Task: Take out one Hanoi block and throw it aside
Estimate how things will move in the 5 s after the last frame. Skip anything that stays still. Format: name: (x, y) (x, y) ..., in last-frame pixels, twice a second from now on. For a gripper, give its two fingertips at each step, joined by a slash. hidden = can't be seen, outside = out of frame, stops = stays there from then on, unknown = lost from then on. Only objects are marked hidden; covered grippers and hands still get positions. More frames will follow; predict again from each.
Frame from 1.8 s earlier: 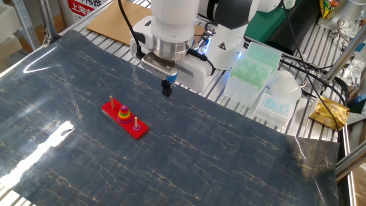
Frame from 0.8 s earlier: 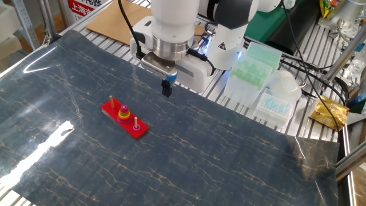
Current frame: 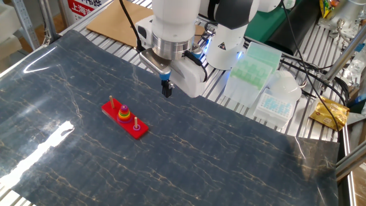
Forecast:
gripper: (167, 95)/(167, 95) (164, 98)/(164, 98) (159, 101)/(159, 101) (156, 103)/(156, 103) (154, 104)/(154, 104) (154, 104)/(154, 104) (154, 103)/(154, 103) (148, 107)/(148, 107) (138, 107)/(138, 107) (130, 106)/(130, 106) (126, 105)/(126, 105)

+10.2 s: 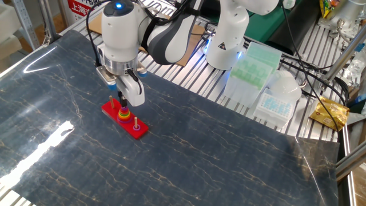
gripper: (125, 106)/(125, 106) (125, 106)/(125, 106) (125, 106)/(125, 106) (125, 106)/(125, 106) (125, 106)/(125, 106) (125, 106)/(125, 106) (119, 99)/(131, 115) stops

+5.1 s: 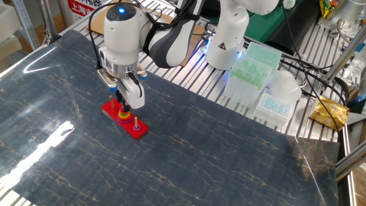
small magenta ring: (124, 108) (123, 106) (123, 106) (124, 105) (124, 105) (146, 158) (183, 151) (225, 129) (215, 136) (208, 141) (208, 141)
gripper: (119, 100)/(131, 116) (119, 100)/(131, 116) (122, 105)/(127, 111) (124, 105)/(125, 107) (125, 105)/(127, 107) (130, 107)/(131, 108) (132, 108)/(133, 109) stops

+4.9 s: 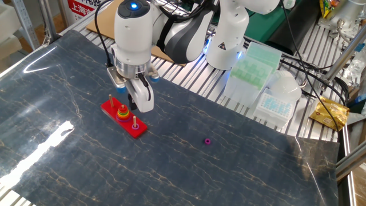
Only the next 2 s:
gripper: (134, 109)/(134, 109) (136, 109)/(136, 109) (138, 109)/(138, 109) (140, 109)/(140, 109) (142, 109)/(142, 109)

